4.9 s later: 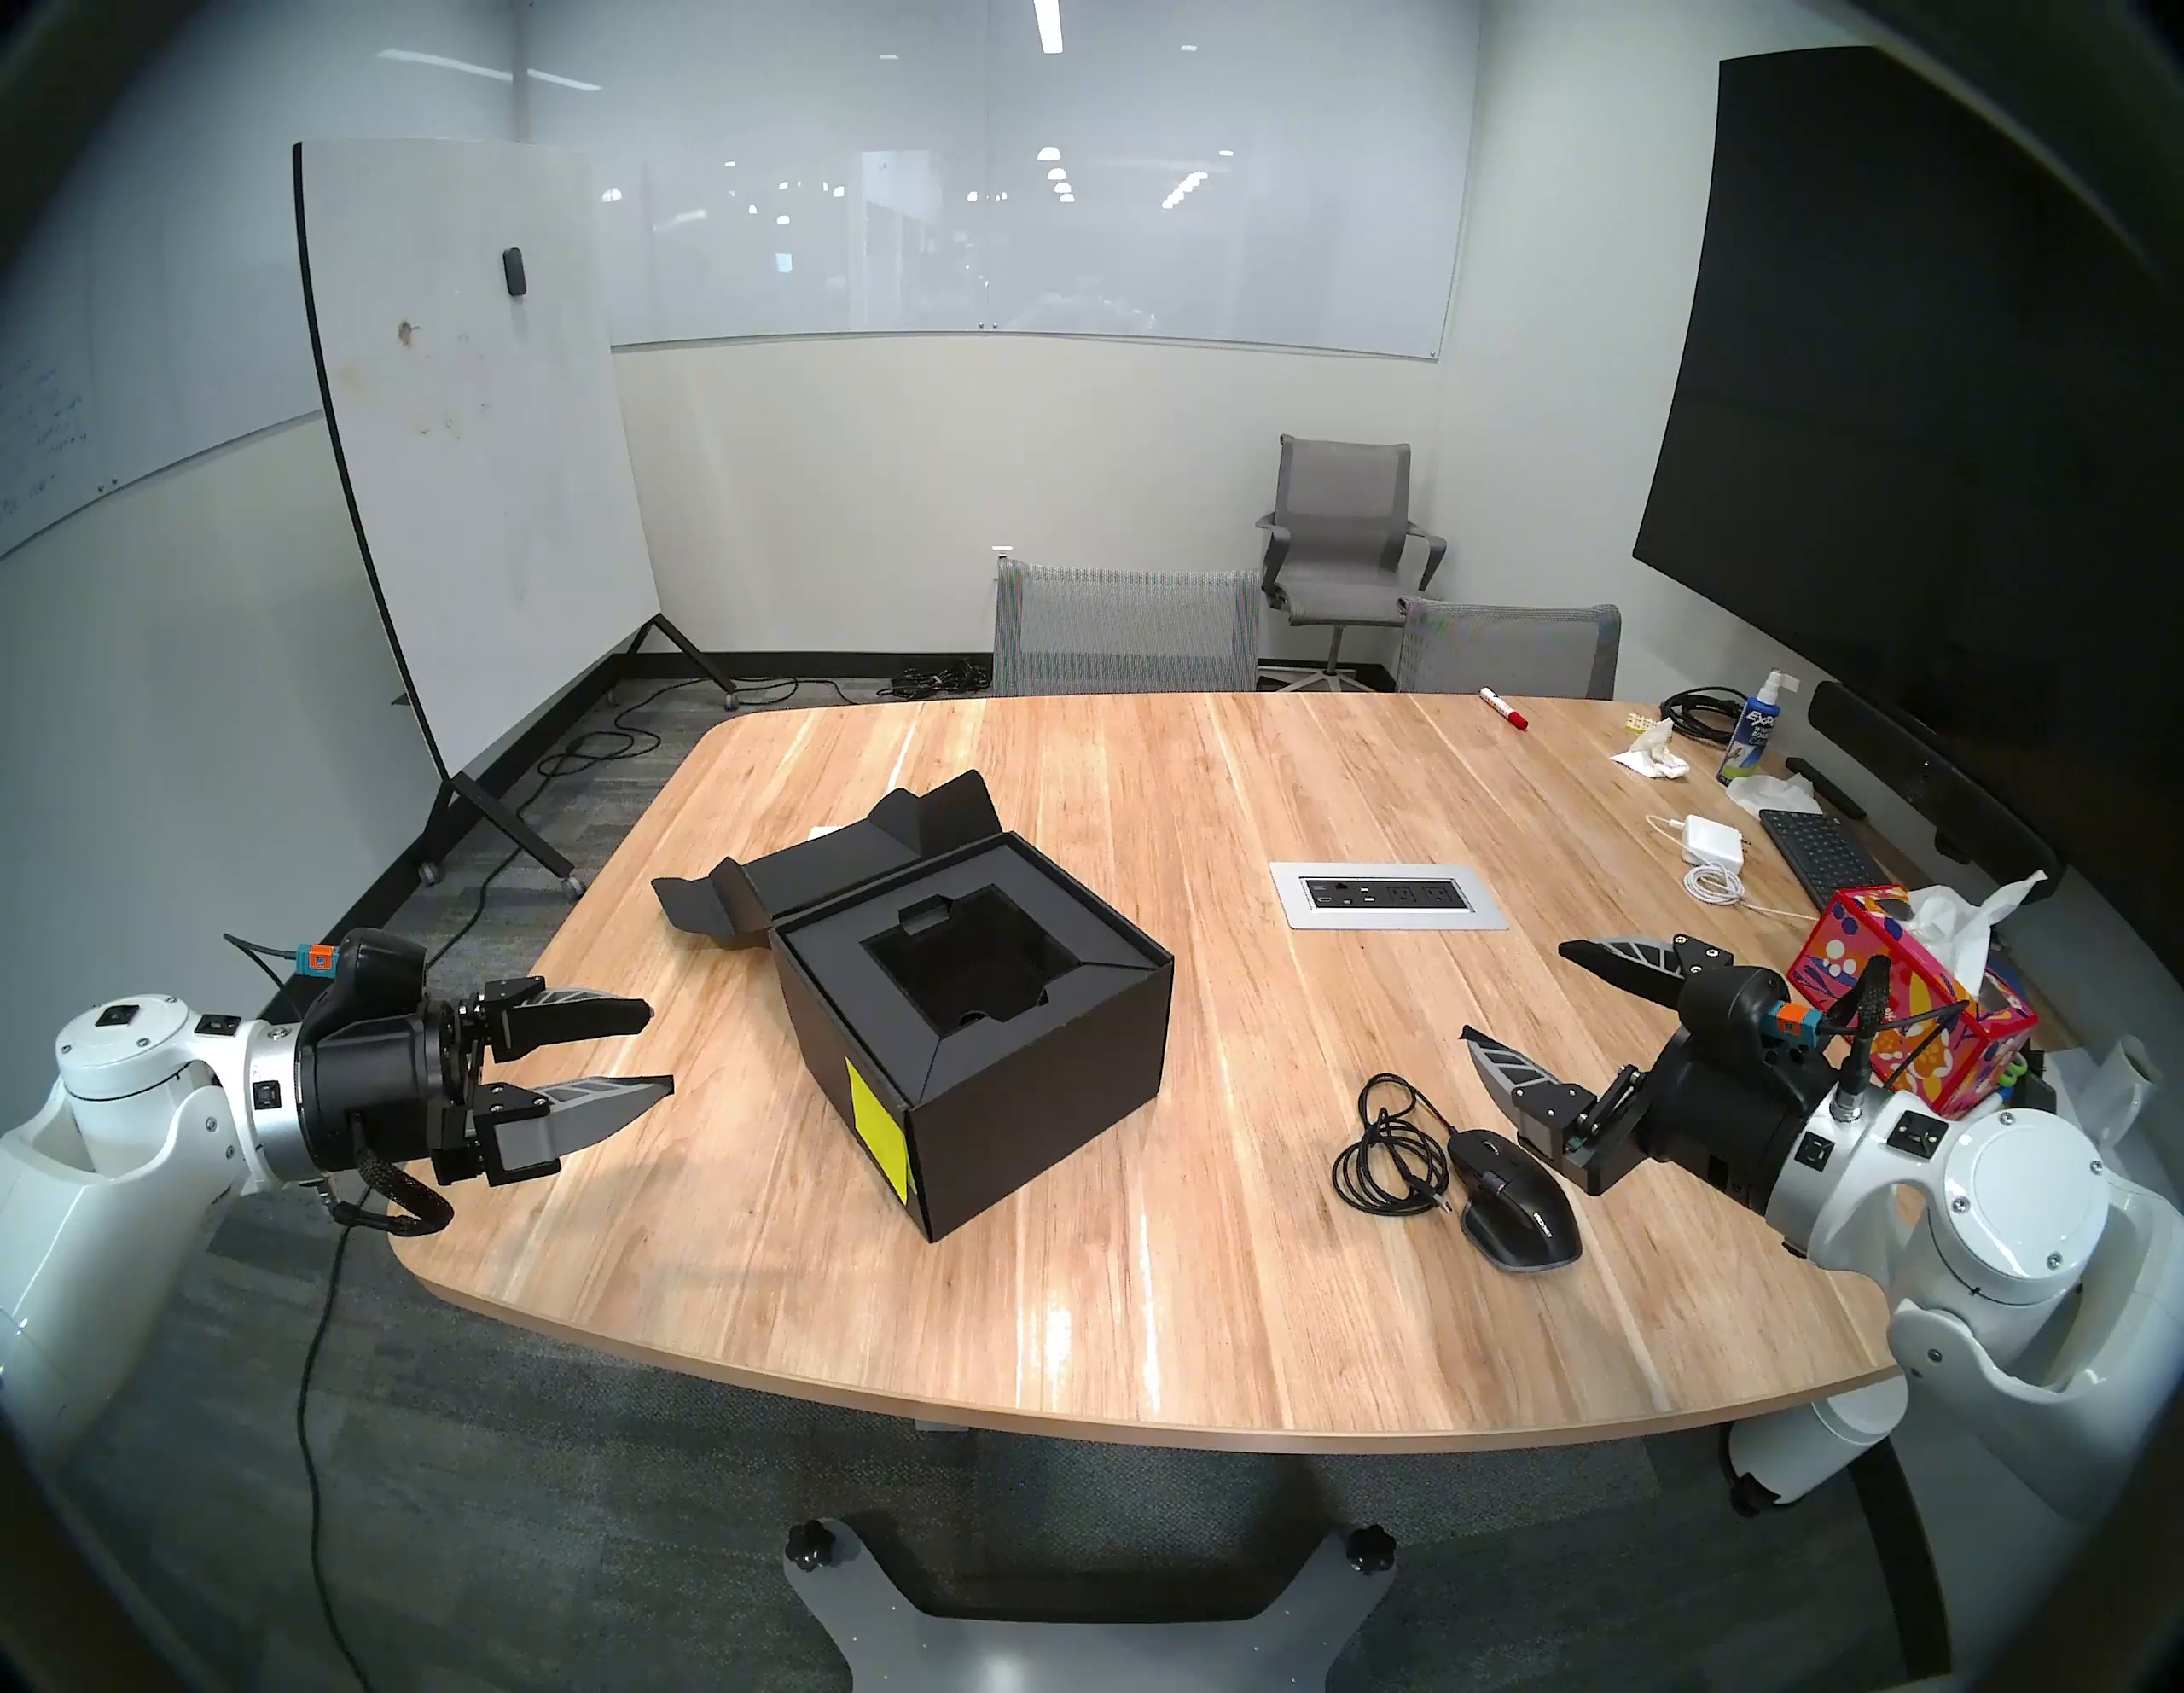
robot's right gripper: (1557, 953)/(1465, 1033) (1567, 989)/(1483, 1070) (1556, 1019)/(1481, 1094) (1536, 1051)/(1466, 1119) (1546, 1067)/(1477, 1127) (1552, 1100)/(1484, 1157) (1549, 1131)/(1483, 1188) (1535, 1161)/(1469, 1219) (1536, 1143)/(1470, 1199) (1540, 1149)/(1474, 1201) (1536, 1166)/(1471, 1219)

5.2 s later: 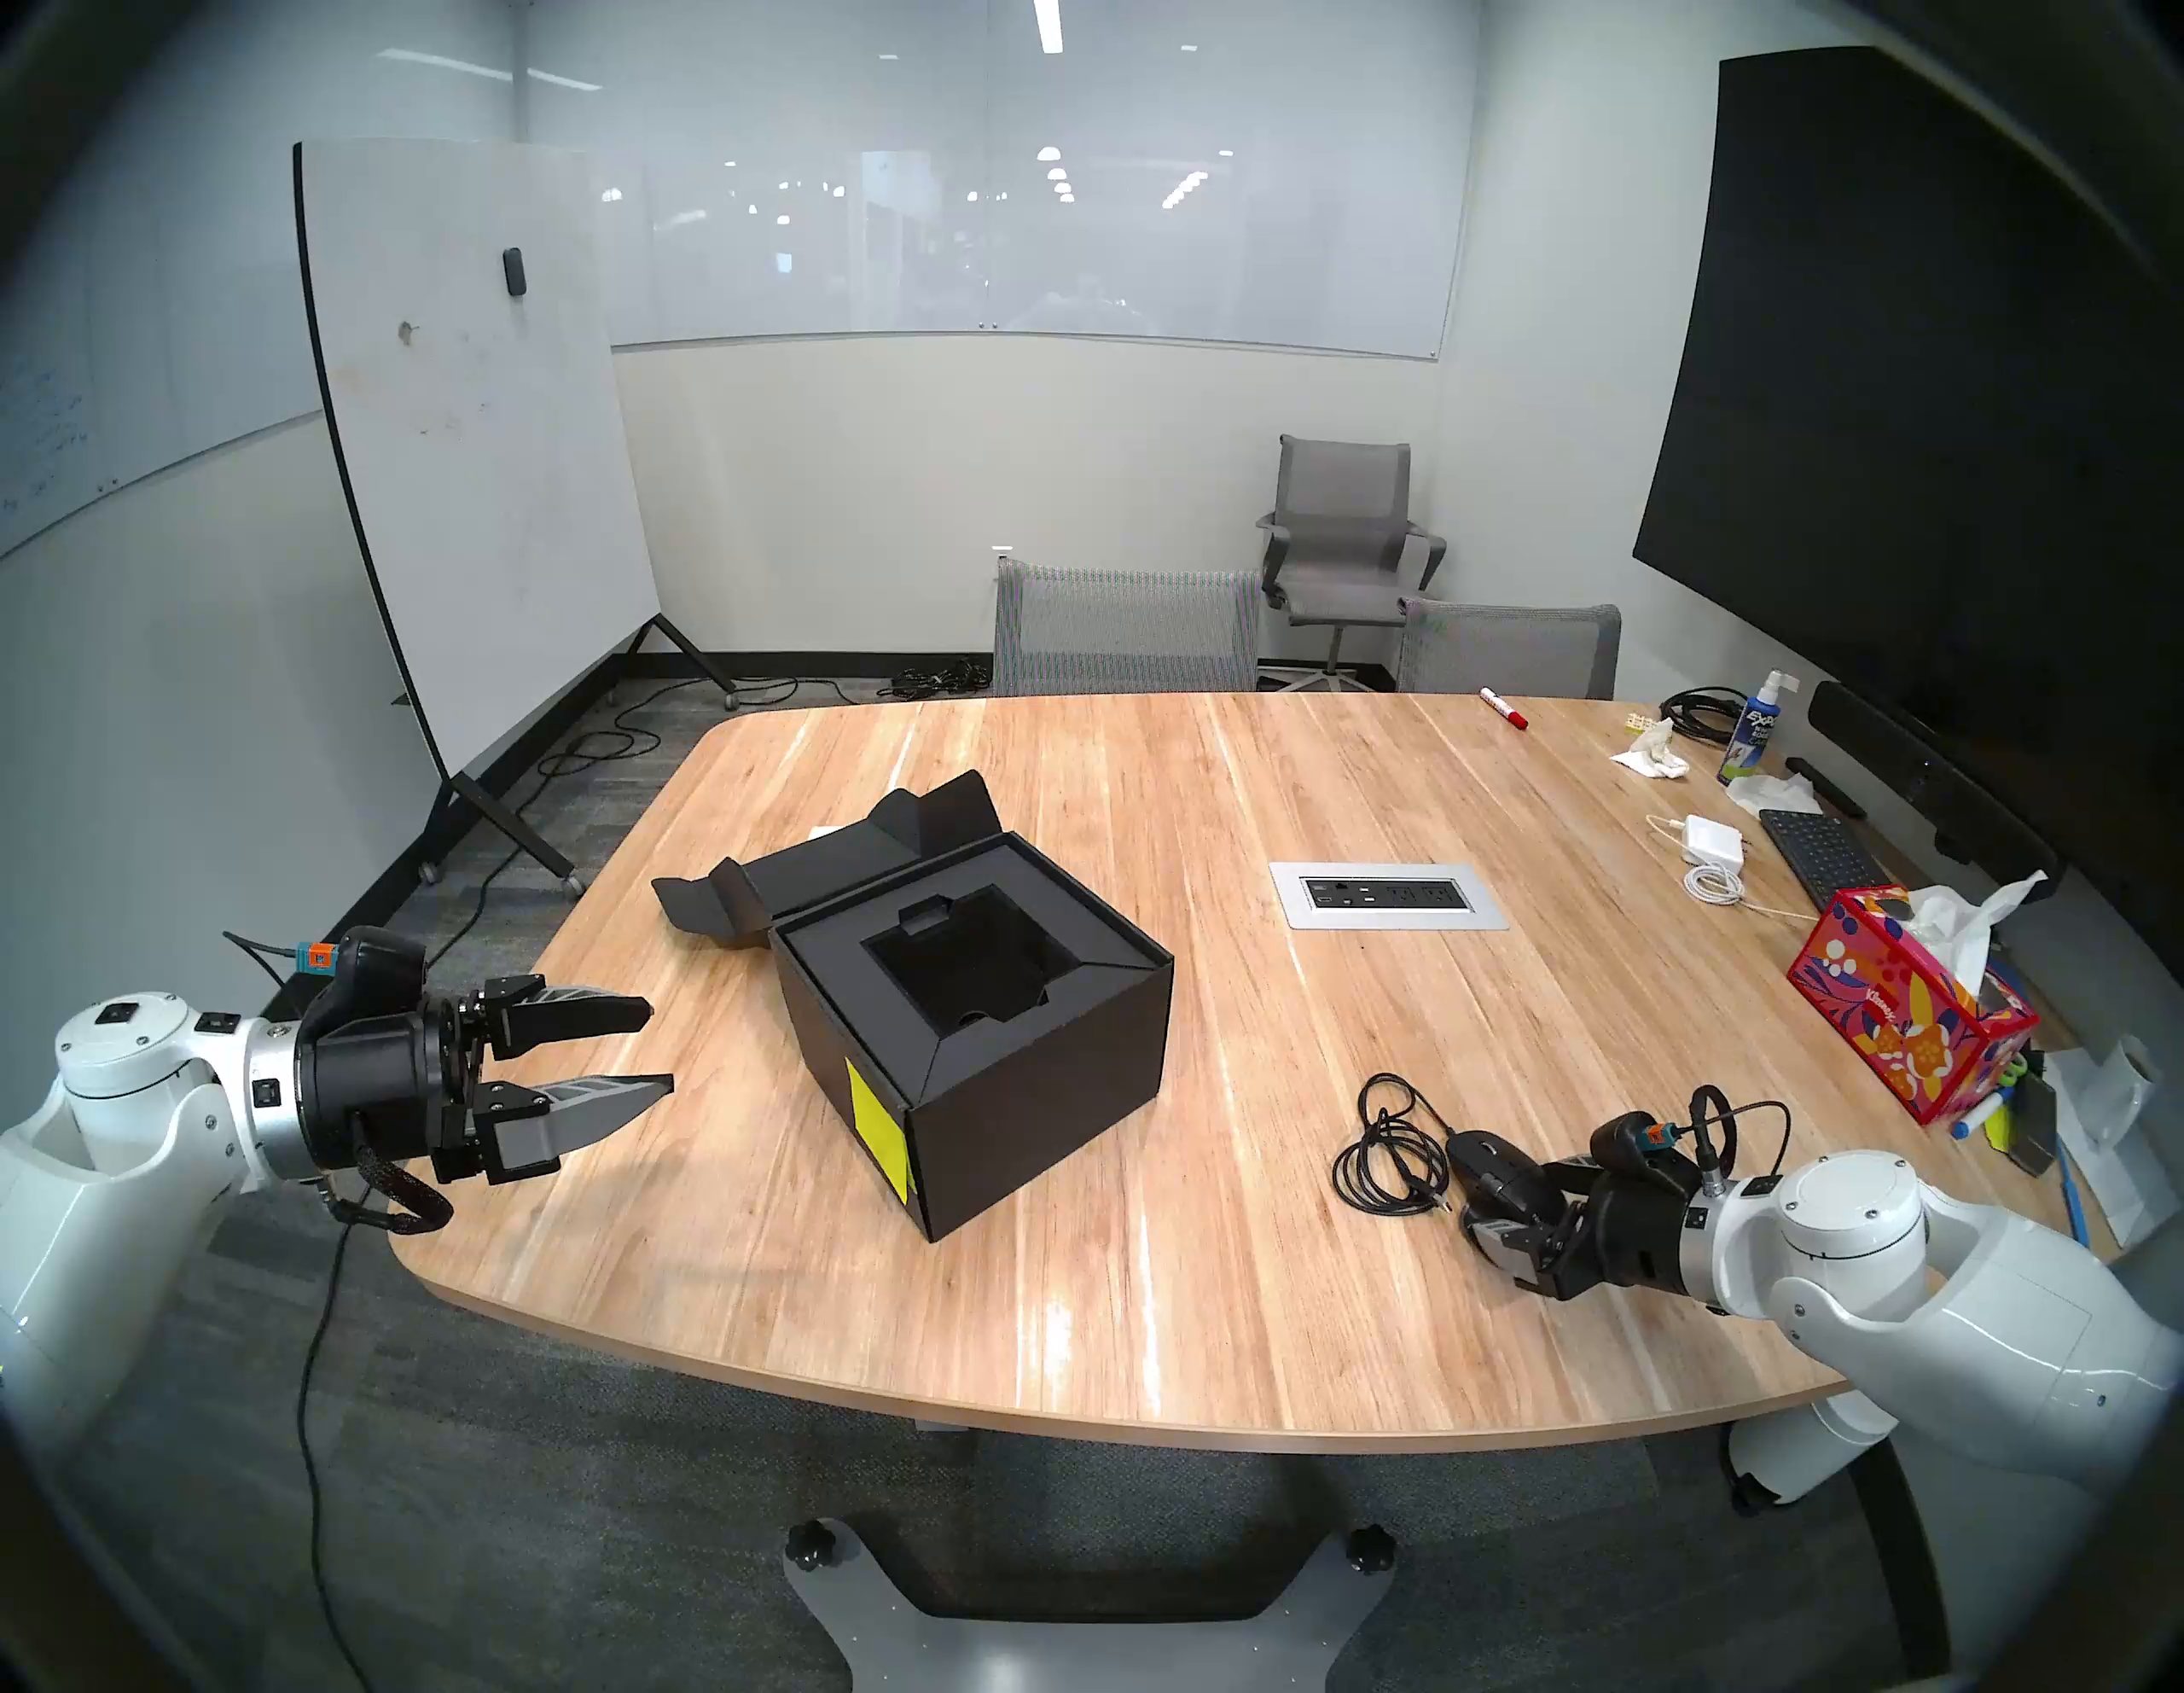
black wired computer mouse: (1512, 1198) (1500, 1183) (1507, 1116) (1500, 1017) (1491, 948) (1481, 878) (1465, 816) (1419, 790) (1383, 785) (1353, 804) (1334, 826)
robot's right gripper: (1529, 1172)/(1465, 1225) (1511, 1178)/(1478, 1204) (1518, 1099)/(1486, 1124) (1520, 994)/(1485, 1021) (1539, 909)/(1502, 937) (1531, 844)/(1494, 877) (1489, 787)/(1450, 829) (1445, 762)/(1407, 806) (1411, 754)/(1373, 798) (1376, 772)/(1339, 818) (1353, 796)/(1318, 843)

